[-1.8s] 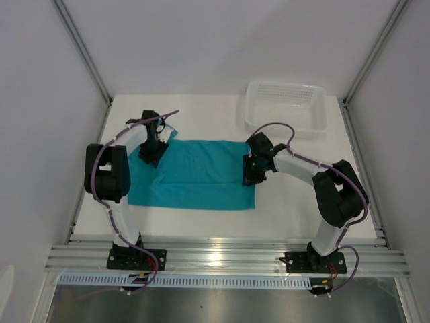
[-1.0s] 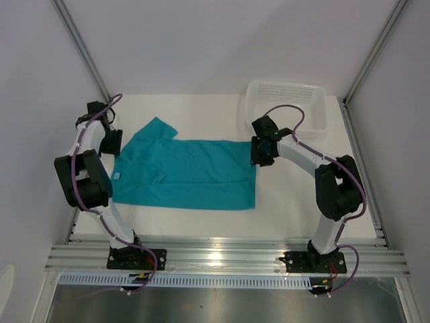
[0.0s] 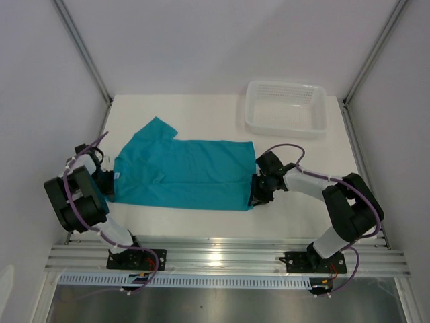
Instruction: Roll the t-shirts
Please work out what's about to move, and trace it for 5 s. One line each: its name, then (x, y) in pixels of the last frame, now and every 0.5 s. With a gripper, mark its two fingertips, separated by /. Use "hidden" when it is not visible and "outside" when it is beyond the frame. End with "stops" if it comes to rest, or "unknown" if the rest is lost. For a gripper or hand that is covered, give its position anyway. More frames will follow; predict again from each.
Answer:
teal t-shirt: (181, 172) (182, 179) (183, 191) stops
robot's left gripper: (101, 202)/(112, 201) (109, 201)/(109, 201) (107, 226)/(107, 226) (80, 212)/(105, 212) (110, 146)/(130, 150) (123, 147)/(139, 149) (128, 149)/(140, 149) (125, 155)/(137, 158) (130, 149)/(140, 154) (133, 144)/(140, 149) (132, 151)/(138, 157)
robot's right gripper: (249, 204)/(251, 205) (251, 206)/(251, 206) (259, 225)/(259, 225) (254, 203)/(274, 207) (260, 166)/(269, 168) (255, 161)/(263, 162) (253, 161)/(259, 162) stops

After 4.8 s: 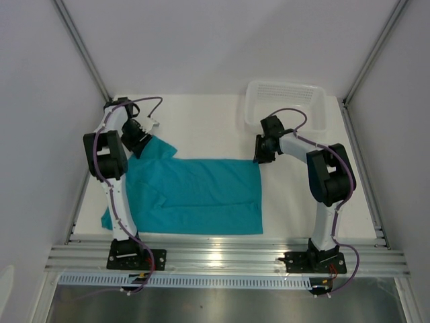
teal t-shirt: (183, 194) (183, 194) (183, 194) (183, 194) (183, 194) (183, 195) (183, 200) (183, 204) (183, 205) (183, 202) (181, 199)
robot's left gripper: (132, 152)/(139, 158) (134, 154)/(138, 157) (130, 157)/(135, 160) (133, 157)/(137, 159) (136, 157)/(136, 157) (131, 152)/(131, 152) (126, 165)/(126, 165) (124, 174)/(124, 174) (125, 181)/(125, 181) (120, 166)/(120, 166) (121, 164)/(121, 164)
robot's right gripper: (254, 161)/(258, 162) (254, 163)/(257, 163) (254, 164)/(256, 164) (255, 164)/(256, 165) (255, 165)/(255, 165) (256, 162)/(256, 162) (258, 177)/(258, 177) (260, 188)/(260, 188) (260, 194)/(260, 194) (256, 173)/(256, 173) (255, 168)/(255, 168)

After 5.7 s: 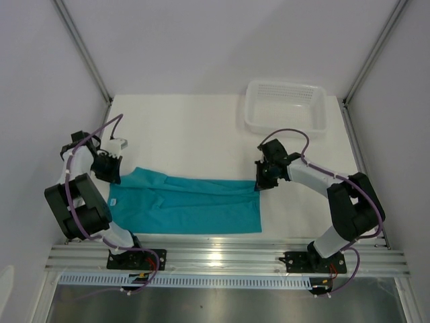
robot's left gripper: (120, 182)/(120, 182) (116, 186)/(124, 189) (118, 178)/(126, 181) (122, 185)/(129, 187) (129, 187)/(129, 187) (127, 188)/(127, 188) (127, 196)/(127, 196) (127, 195)/(127, 195) (126, 200)/(126, 200) (124, 201)/(129, 203) (108, 184)/(119, 186)
robot's right gripper: (255, 189)/(255, 189) (253, 195)/(263, 195) (245, 181)/(250, 181) (247, 197)/(248, 197) (248, 199)/(248, 199) (250, 202)/(250, 202) (249, 201)/(249, 201) (250, 201)/(250, 201) (250, 200)/(250, 200) (249, 187)/(254, 187) (251, 184)/(259, 184)

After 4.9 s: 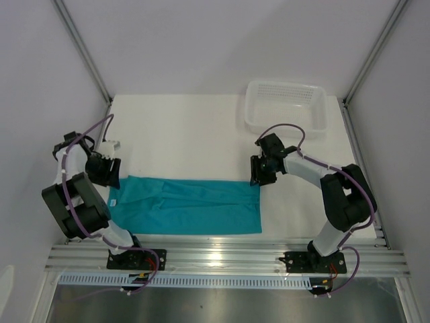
teal t-shirt: (181, 206) (181, 206) (181, 206) (187, 199) (193, 191) (194, 190) stops
robot's left gripper: (108, 186)/(119, 188) (110, 187)/(122, 187) (124, 180)/(124, 180) (133, 167)/(133, 167) (153, 141)/(153, 141) (168, 136)/(168, 136) (147, 116)/(164, 121) (149, 146)/(159, 148) (155, 143)/(162, 144) (157, 146)/(159, 146) (156, 148)/(156, 148)
robot's right gripper: (251, 184)/(259, 184) (253, 185)/(255, 185) (255, 186)/(255, 186) (258, 189)/(258, 189) (262, 192)/(262, 192) (264, 200)/(264, 200) stops

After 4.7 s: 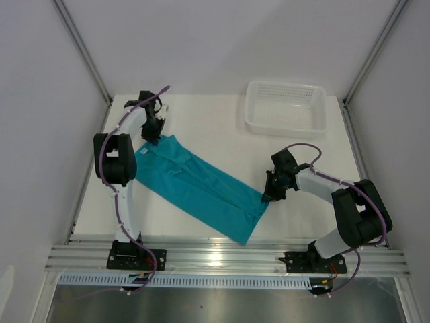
robot's left gripper: (157, 145)/(157, 145) (152, 152)/(152, 152) (148, 153)/(148, 153) (146, 153)/(146, 153) (146, 153)/(146, 153) (145, 156)/(145, 156) (141, 158)/(141, 158) (141, 160)/(141, 160) (140, 159)/(140, 159) (138, 157)/(138, 157) (135, 155)/(141, 158)
robot's right gripper: (262, 200)/(262, 200) (262, 200)/(262, 200) (262, 200)/(263, 200) (260, 185)/(266, 186) (236, 176)/(245, 175) (231, 176)/(231, 176) (234, 174)/(234, 174) (230, 172)/(235, 172) (222, 178)/(222, 178) (224, 193)/(224, 193) (222, 186)/(224, 185)

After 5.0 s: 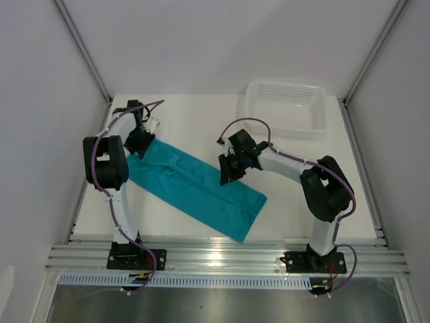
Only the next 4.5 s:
teal t-shirt: (193, 189) (194, 189) (194, 188) (195, 188) (196, 188) (191, 183) (187, 177) (186, 173) (193, 170) (202, 167)
robot's left gripper: (134, 155)/(142, 158) (116, 159)/(127, 160) (117, 168)/(128, 169) (128, 161)/(128, 161) (129, 155)/(129, 155) (131, 143)/(131, 143) (135, 129)/(135, 129) (149, 113)/(149, 113) (167, 106)/(167, 106) (180, 101)/(180, 101)
robot's right gripper: (221, 183)/(224, 182) (238, 172)/(244, 171) (247, 191)/(254, 191) (249, 193)/(255, 193) (246, 197)/(251, 196) (233, 198)/(238, 198) (226, 197)/(231, 196) (217, 203)/(222, 202) (218, 206)/(224, 206) (227, 203)/(234, 203)

